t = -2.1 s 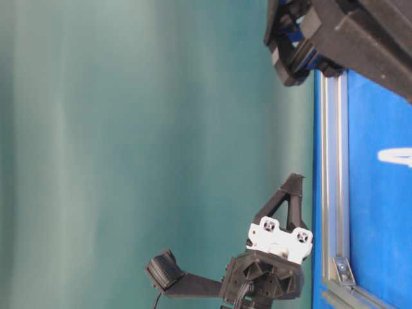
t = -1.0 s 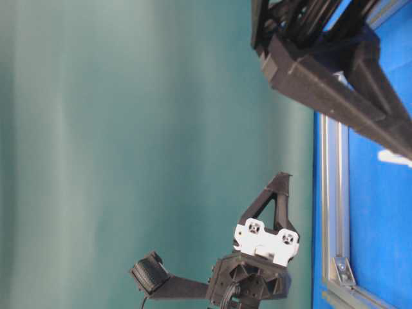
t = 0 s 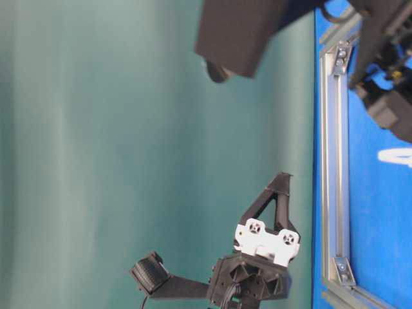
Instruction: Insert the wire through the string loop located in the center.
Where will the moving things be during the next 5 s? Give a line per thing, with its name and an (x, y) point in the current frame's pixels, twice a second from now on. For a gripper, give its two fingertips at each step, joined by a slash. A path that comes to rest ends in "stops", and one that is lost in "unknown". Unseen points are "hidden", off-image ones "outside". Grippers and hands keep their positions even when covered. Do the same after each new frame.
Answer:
left gripper: (288, 174)/(283, 173) (292, 176)/(287, 174) (294, 177)/(289, 175) stops

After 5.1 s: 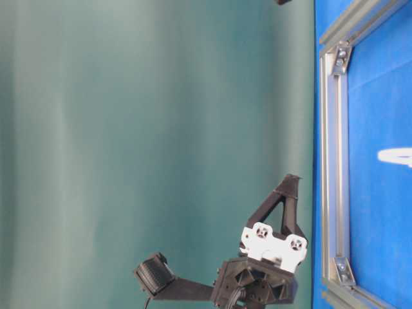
black USB cable: hidden hidden (394, 100) (391, 102) (392, 101) (392, 101) (392, 101) (392, 101) (399, 130) (405, 160) (406, 161)
right gripper: outside outside (389, 52)/(384, 55) (387, 54)/(381, 57) (388, 53)/(382, 55) (388, 53)/(382, 55) (388, 53)/(382, 55) (388, 53)/(382, 55) (397, 98)/(391, 100) (406, 143)/(400, 144) (406, 144)/(400, 145)

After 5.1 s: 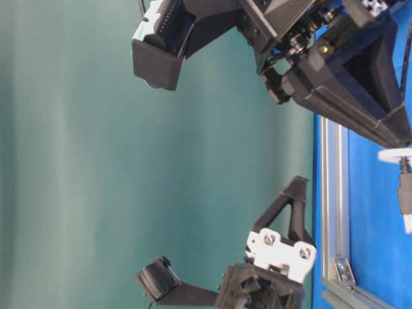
black USB cable: (406, 161) (406, 161) (406, 161) (406, 161) (406, 161) (406, 154) (406, 147) (406, 142) (405, 142) (404, 147) (402, 160)
left gripper: (306, 180)/(300, 177) (323, 183)/(316, 180) (338, 184)/(324, 181) (353, 185)/(332, 182) (368, 186)/(340, 182) (384, 184)/(361, 178) (399, 181)/(383, 175) (411, 180)/(401, 173) (411, 181)/(404, 176) (411, 187)/(407, 183) (411, 198)/(407, 195)
right gripper: (406, 144)/(400, 145) (406, 144)/(400, 145) (406, 144)/(400, 145) (407, 144)/(400, 145) (407, 144)/(400, 145) (407, 144)/(401, 145) (407, 144)/(401, 145) (407, 144)/(401, 145) (407, 144)/(401, 145) (408, 142)/(398, 147) (410, 135)/(390, 149)

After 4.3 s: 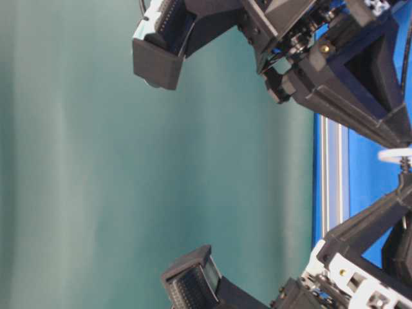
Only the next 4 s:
black USB cable: (405, 142) (403, 155) (401, 168) (403, 231) (406, 273) (408, 281) hidden hidden hidden
left gripper: (411, 182)/(406, 178) (411, 193)/(407, 190) (411, 205)/(408, 202) outside outside outside outside outside outside
right gripper: (407, 144)/(400, 145) (409, 138)/(393, 148) (411, 131)/(386, 151) (411, 130)/(384, 151) (411, 130)/(385, 151) (411, 129)/(385, 151) (411, 128)/(380, 150) (399, 120)/(355, 142) (346, 108)/(306, 131)

